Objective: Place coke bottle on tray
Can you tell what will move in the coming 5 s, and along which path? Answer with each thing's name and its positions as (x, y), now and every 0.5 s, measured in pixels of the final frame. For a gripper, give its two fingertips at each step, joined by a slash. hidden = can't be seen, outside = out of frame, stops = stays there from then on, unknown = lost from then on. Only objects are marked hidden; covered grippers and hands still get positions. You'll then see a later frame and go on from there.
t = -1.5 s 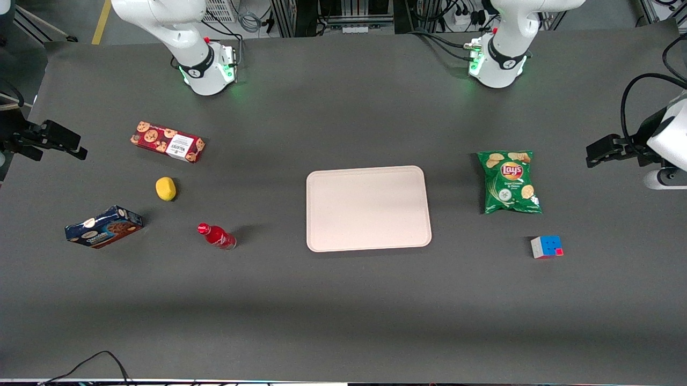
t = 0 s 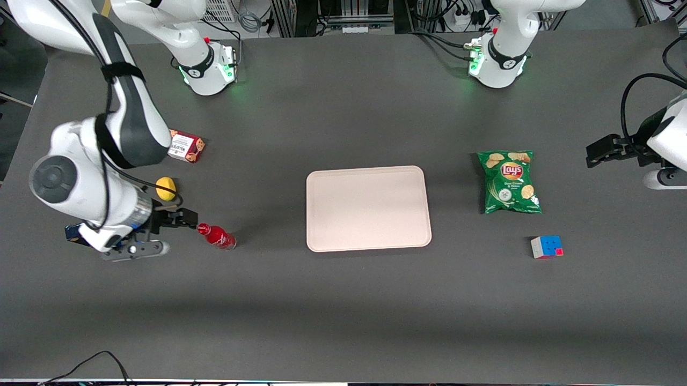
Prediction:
red coke bottle: (218, 236) (218, 236) (218, 236) (218, 236) (220, 236) (222, 225) (241, 193) (284, 188) (340, 198) (337, 209) (335, 212)
gripper: (160, 231)/(194, 227) (182, 237)/(214, 233) (188, 236)/(219, 232) (198, 235)/(215, 233) (206, 234)/(218, 232) (198, 221)/(212, 219) (209, 181)/(225, 179) (286, 154)/(302, 154) (332, 189)/(346, 190) (330, 203)/(343, 204) (328, 207)/(340, 208)

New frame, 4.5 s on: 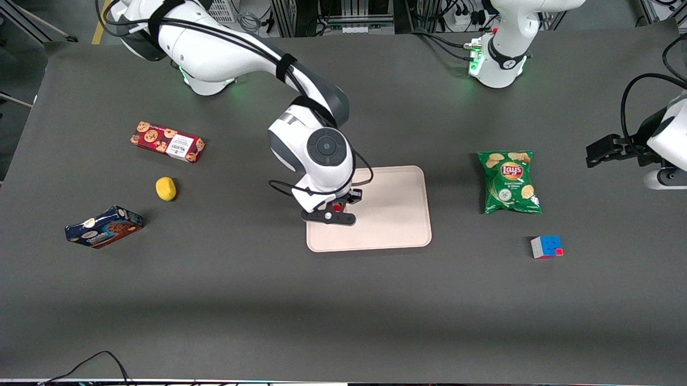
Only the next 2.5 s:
gripper: (330, 202)/(343, 204) (328, 207)/(340, 208) (321, 206)/(348, 210) (290, 211)/(326, 216) (186, 186)/(228, 184) (74, 173)/(113, 169)

